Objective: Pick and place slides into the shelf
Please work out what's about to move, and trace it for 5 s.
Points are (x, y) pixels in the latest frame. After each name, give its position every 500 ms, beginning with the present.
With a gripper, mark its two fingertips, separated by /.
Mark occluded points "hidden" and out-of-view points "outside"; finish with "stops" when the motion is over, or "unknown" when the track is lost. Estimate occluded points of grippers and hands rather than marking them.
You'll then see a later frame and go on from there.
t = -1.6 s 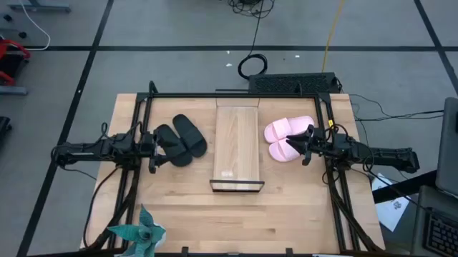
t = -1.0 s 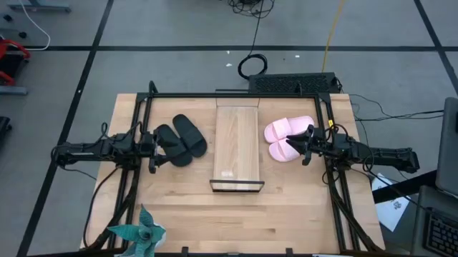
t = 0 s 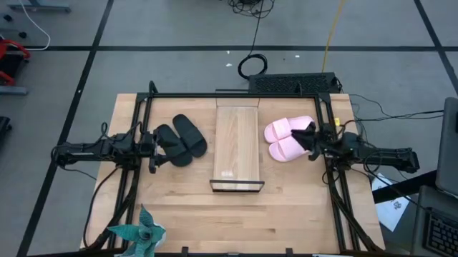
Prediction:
robot's left gripper: (177, 145)/(177, 157) (173, 133)/(172, 144) (144, 113)/(137, 125) (133, 92)/(141, 99) (144, 100)/(154, 105) (145, 102)/(155, 108) stops
robot's right gripper: (290, 136)/(290, 133) (314, 121)/(313, 118) (309, 106)/(310, 102) (307, 112)/(310, 108) (305, 114)/(308, 111) (301, 116)/(304, 115) (292, 116)/(295, 115) (289, 121)/(294, 119) (287, 123)/(292, 121) (284, 122)/(289, 121) (280, 128)/(284, 126)

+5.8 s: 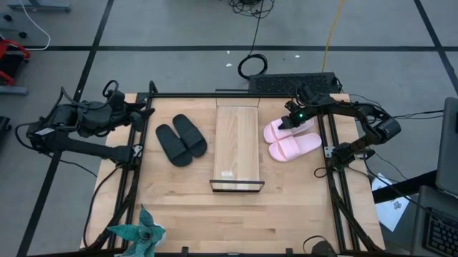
pink slide sandal: (288, 128) (273, 125) (257, 121) (246, 116) (242, 109) (239, 107) stops
robot's right gripper: (278, 128)/(278, 128) (273, 108)/(273, 108) (255, 114)/(255, 114) (229, 115)/(229, 115) (230, 107)/(230, 107) (232, 105)/(232, 105) (227, 105)/(227, 105) stops

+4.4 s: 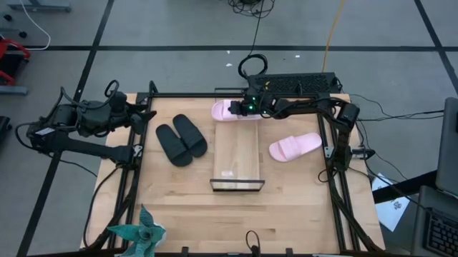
robot's left gripper: (149, 107)/(157, 113) (149, 107)/(157, 113) (149, 107)/(157, 113) (149, 106)/(157, 113) (150, 106)/(158, 114) (155, 108)/(164, 116) stops

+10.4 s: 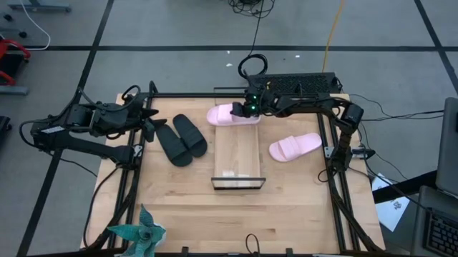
pink slide sandal: (233, 115) (233, 115) (233, 112) (233, 110) (233, 109) (234, 108) (237, 108) (239, 107) (240, 107) (239, 106) (236, 106)
robot's right gripper: (231, 113)/(231, 113) (230, 112)/(231, 112) (231, 109)/(231, 109) (231, 108)/(231, 108) (231, 107)/(231, 107) (232, 107)/(232, 107) (237, 105)/(237, 105) stops

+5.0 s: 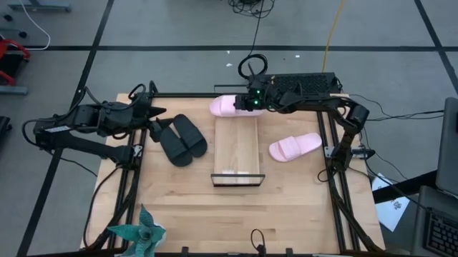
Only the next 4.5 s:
robot's left gripper: (166, 110)/(173, 120) (166, 112)/(174, 121) (167, 113)/(174, 122) (167, 113)/(174, 122) (167, 114)/(174, 124) (168, 116)/(174, 125) (168, 116)/(174, 125) (173, 118)/(181, 126) (177, 119)/(185, 128) (179, 119)/(187, 127)
robot's right gripper: (234, 104)/(234, 104) (232, 107)/(232, 107) (232, 107)/(232, 107) (232, 107)/(233, 107) (241, 102)/(243, 102) (279, 128)/(281, 127) (290, 149)/(291, 149) (296, 144)/(297, 145) (300, 142)/(303, 142) (294, 142)/(298, 142)

